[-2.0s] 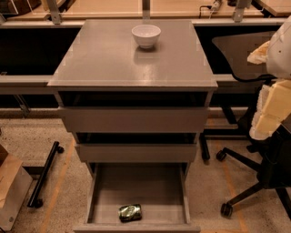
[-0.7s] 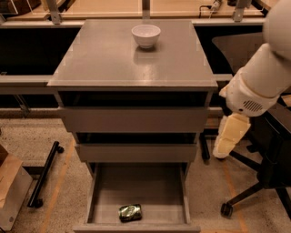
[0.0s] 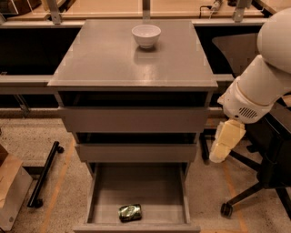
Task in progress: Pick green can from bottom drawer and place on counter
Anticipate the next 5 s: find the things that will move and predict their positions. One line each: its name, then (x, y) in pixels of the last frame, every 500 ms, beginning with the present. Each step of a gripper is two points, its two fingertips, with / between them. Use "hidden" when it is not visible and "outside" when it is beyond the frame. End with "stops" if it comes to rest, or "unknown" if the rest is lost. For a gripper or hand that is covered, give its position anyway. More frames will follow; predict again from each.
robot gripper: (215, 159)/(219, 101) (196, 169)/(200, 115) (177, 177)/(181, 126) (166, 180)/(169, 130) (165, 182)/(167, 133) (154, 181)/(157, 135) (148, 179)/(151, 134) (145, 184)/(148, 139) (142, 189)/(145, 146) (139, 193)/(142, 152) (137, 196)/(140, 156)

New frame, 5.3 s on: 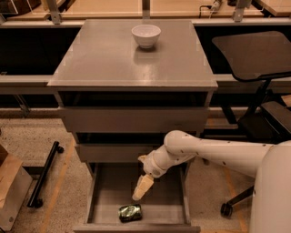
robot gripper: (135, 198)/(139, 159) (133, 203)/(138, 164) (131, 205)/(138, 167) (130, 208)/(136, 172) (129, 211)/(135, 177) (128, 213)/(133, 180) (126, 214)/(133, 182) (128, 215)/(135, 184) (128, 217)/(137, 188) (128, 219)/(136, 192) (127, 218)/(133, 198)

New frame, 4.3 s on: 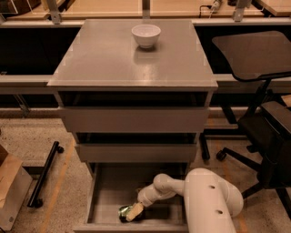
green can: (130, 213) (129, 213) (128, 212) (127, 211) (127, 205) (128, 199) (131, 196) (135, 195) (141, 184) (148, 165) (150, 157)
robot gripper: (129, 219)/(137, 191) (127, 218)/(134, 196) (126, 218)/(131, 201) (125, 216)/(128, 203) (124, 211)/(127, 198) (126, 205)/(127, 191) (129, 201)/(130, 187) (133, 201)/(134, 186) (139, 190)/(141, 175) (146, 171)/(147, 157) (148, 162)/(149, 148)

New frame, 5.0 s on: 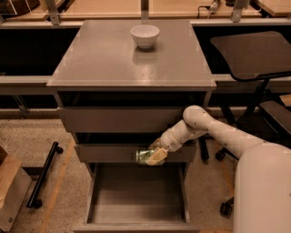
green can: (150, 157) (153, 161) (157, 163) (162, 157) (165, 142) (160, 114) (158, 104) (159, 98) (164, 82) (164, 62) (163, 52)
robot gripper: (148, 162)/(149, 148) (150, 167)/(152, 152) (154, 169)/(156, 154) (158, 164)/(161, 148) (163, 151)/(164, 132) (159, 124)/(158, 102) (157, 114)/(156, 92) (158, 109)/(157, 86) (162, 92)/(161, 70) (163, 72)/(162, 49) (161, 62)/(161, 40)

